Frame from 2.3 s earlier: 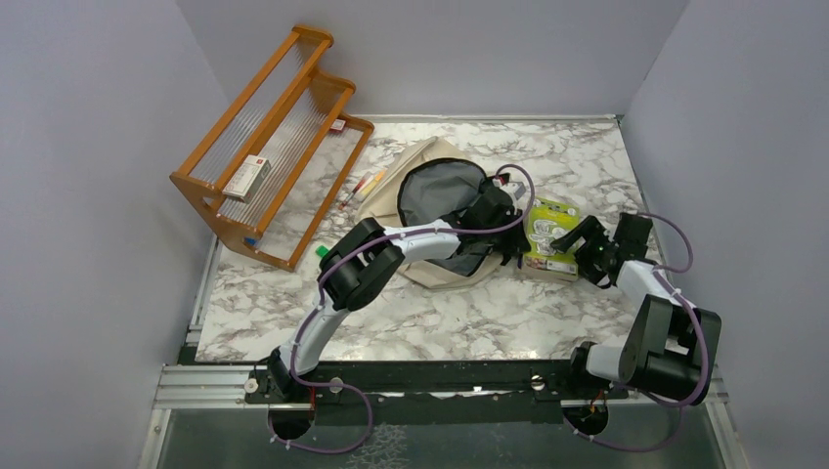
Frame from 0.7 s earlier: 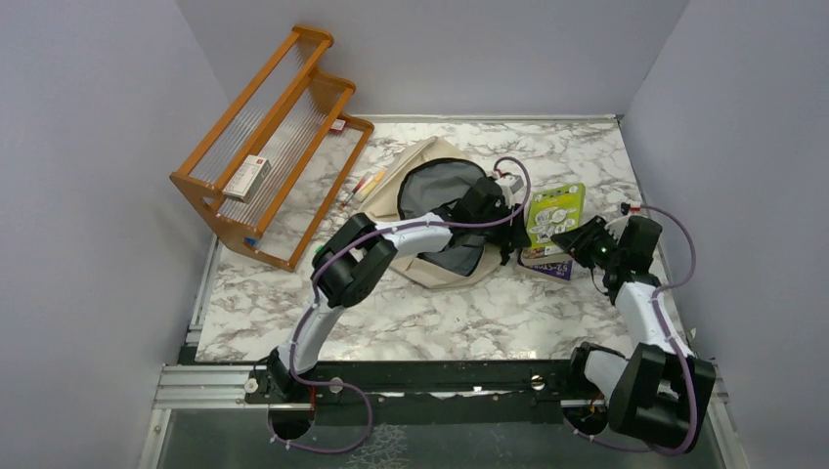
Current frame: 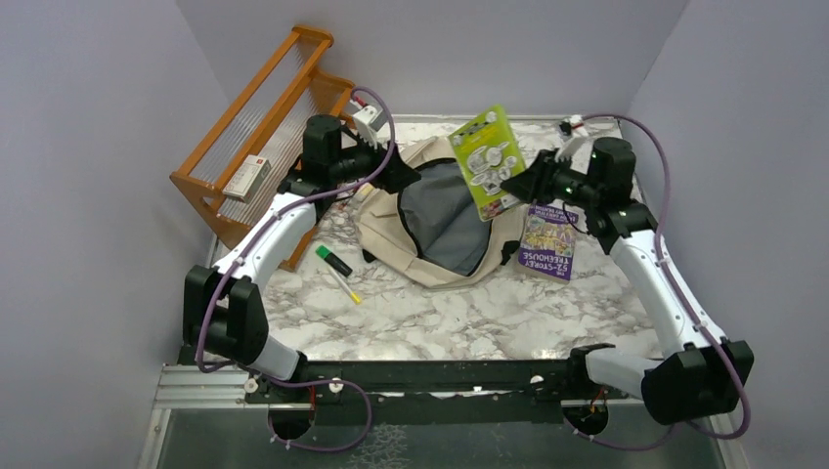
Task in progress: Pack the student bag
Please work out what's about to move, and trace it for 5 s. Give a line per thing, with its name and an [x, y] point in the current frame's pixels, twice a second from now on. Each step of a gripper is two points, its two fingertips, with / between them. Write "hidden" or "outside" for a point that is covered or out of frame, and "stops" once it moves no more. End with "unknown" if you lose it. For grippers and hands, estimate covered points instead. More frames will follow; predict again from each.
green book: [490, 162] [442, 204] [427, 228] [423, 234] [422, 236] [424, 237] [430, 224] [437, 212] [448, 206] [458, 199] [481, 197]
robot's left gripper: [405, 162]/[422, 175] [391, 166]/[411, 195] [398, 192]/[411, 220] [401, 226]/[405, 247] [402, 229]/[405, 245] [404, 234]/[405, 240] [408, 220]/[409, 226] [408, 211]/[409, 218] [415, 213]/[415, 221] [411, 189]/[417, 215] [397, 174]/[418, 194]
robot's right gripper: [504, 183]/[510, 182] [468, 222]/[471, 218] [450, 244]/[449, 237] [450, 236]/[448, 227] [451, 241]/[449, 233] [450, 246]/[448, 233] [457, 243]/[468, 216] [458, 234]/[464, 206] [456, 224]/[455, 216] [461, 217]/[463, 210] [510, 202]/[519, 203]

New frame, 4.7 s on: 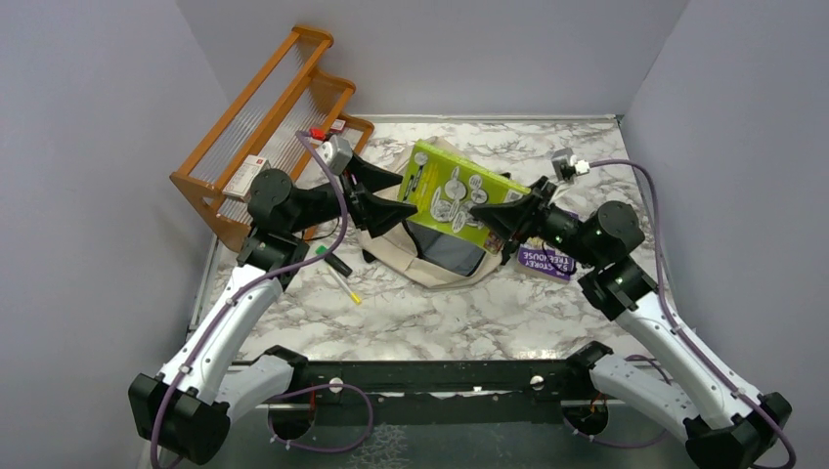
green book: [461, 197] [492, 197] [522, 197] [540, 194] [539, 191] [541, 193] [532, 198] [501, 204] [470, 210] [446, 209] [433, 204]
robot's left gripper: [406, 180]/[418, 207] [397, 184]/[419, 200] [431, 193]/[454, 215] [434, 200]/[455, 221] [436, 206]/[451, 224] [439, 212]/[439, 212] [443, 197]/[443, 197] stops
robot's right gripper: [475, 203]/[479, 198] [529, 204]/[537, 207] [551, 209]/[554, 214] [550, 196]/[553, 201] [549, 196]/[553, 201] [550, 199]/[554, 203] [549, 199]/[552, 204] [505, 211]/[508, 216] [483, 210]/[486, 215] [453, 203]/[456, 209] [429, 188]/[431, 193]

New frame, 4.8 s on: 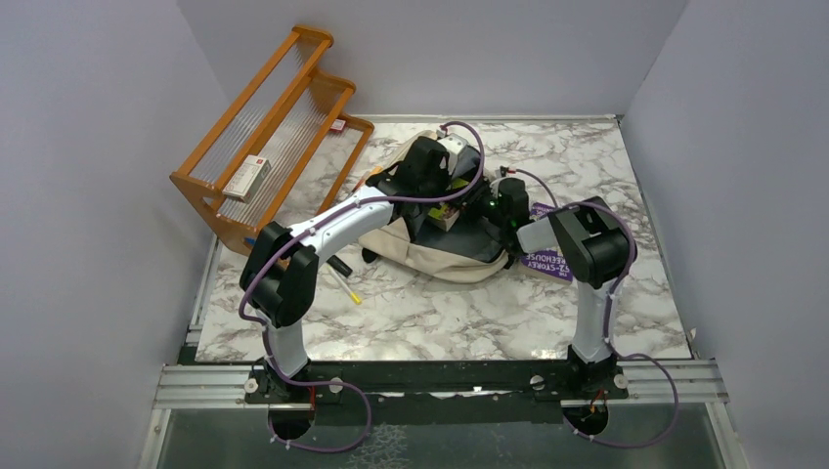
robot's left gripper: [441, 192]/[441, 192] [440, 191]/[440, 191] [436, 187]/[436, 187] [435, 188]/[435, 188] [427, 187]/[427, 187] [415, 182]/[419, 184] [462, 171]/[476, 177] [518, 220]/[531, 225] [523, 229]/[537, 233] [522, 237]/[536, 241] [524, 235]/[524, 235]
robot's right gripper: [438, 194]/[440, 199] [429, 189]/[434, 196] [429, 187]/[446, 204] [443, 197]/[467, 211] [510, 183]/[538, 198] [570, 209]/[594, 233] [560, 233]/[583, 257] [557, 239]/[579, 264] [557, 239]/[578, 263] [553, 241]/[574, 264] [550, 239]/[571, 263]

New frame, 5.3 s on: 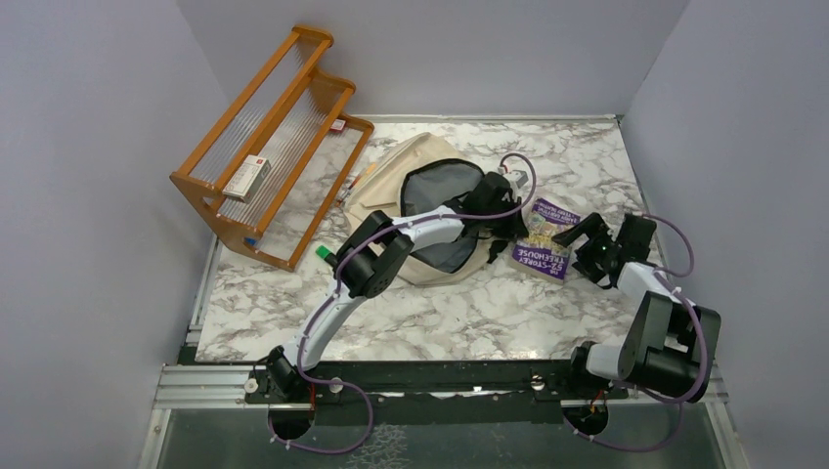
purple book: [545, 241] [543, 238] [539, 236] [528, 223] [501, 198] [474, 172] [437, 213] [433, 239] [430, 240] [428, 215] [435, 197]
robot's left gripper: [521, 235]/[521, 235] [518, 233]/[518, 233] [517, 232]/[517, 232] [515, 230]/[519, 232] [493, 175]/[509, 183] [396, 152]/[423, 172] [373, 183]/[401, 213] [405, 221]/[414, 238] [411, 235]/[413, 240] [409, 212]/[412, 217] [413, 193]/[416, 197]
robot's right gripper: [556, 238]/[574, 263] [554, 233]/[563, 257] [549, 239]/[551, 253] [553, 242]/[555, 247] [580, 204]/[584, 208] [491, 184]/[496, 182] [444, 222]/[445, 216] [453, 240]/[451, 232] [452, 239]/[451, 231] [458, 227]/[473, 202] [465, 210]/[482, 193]

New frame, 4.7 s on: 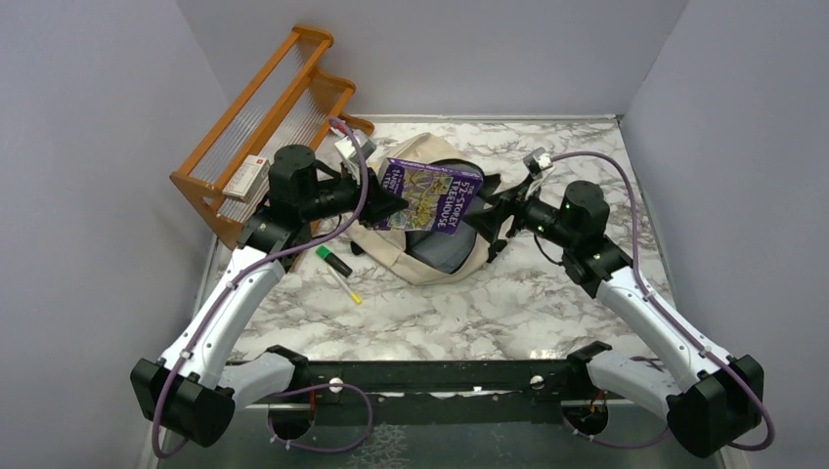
purple book: [429, 196] [439, 199] [444, 200] [453, 188] [488, 184] [541, 185] [548, 183] [543, 182] [536, 192] [518, 201] [490, 204]
robot's left gripper: [406, 197]/[409, 201] [417, 195]/[419, 200] [420, 197]/[422, 203] [424, 194]/[425, 199] [409, 171]/[427, 186] [441, 190]/[461, 211] [432, 200]/[449, 223] [432, 209]/[435, 214] [432, 203]/[432, 203] [441, 185]/[441, 185] [435, 185]/[435, 185]
robot's right gripper: [465, 214]/[486, 198] [465, 211]/[476, 188] [464, 218]/[465, 203] [464, 215]/[464, 208] [493, 191]/[499, 191] [556, 195]/[560, 200] [549, 196]/[552, 200] [550, 197]/[553, 202] [552, 201]/[555, 206] [514, 215]/[517, 220] [500, 212]/[503, 218]

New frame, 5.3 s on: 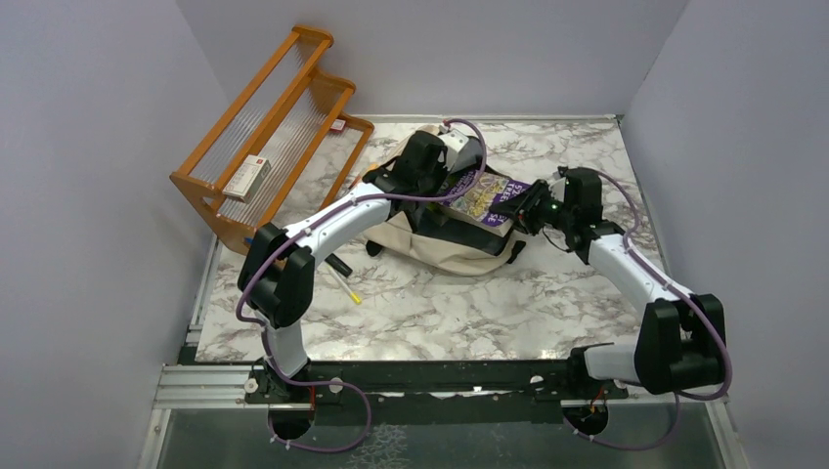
purple book: [482, 202] [464, 196] [452, 194] [442, 193] [437, 193] [437, 193] [437, 193] hidden hidden hidden hidden
robot's left gripper: [435, 184]/[435, 184] [437, 184]/[437, 184] [437, 185]/[437, 185] [436, 184]/[436, 184] [437, 182]/[437, 182] [438, 185]/[438, 185] [447, 198]/[451, 201] [445, 190]/[461, 202] [408, 178]/[431, 185] [417, 186]/[436, 191] [430, 192]/[432, 193]
robot's right gripper: [492, 208]/[495, 213] [463, 199]/[465, 204] [441, 184]/[442, 189] [429, 178]/[431, 183] [427, 172]/[441, 191] [450, 183]/[471, 201] [484, 197]/[512, 209] [503, 216]/[529, 225] [489, 234]/[508, 240] [494, 228]/[498, 229] [503, 216]/[503, 216]

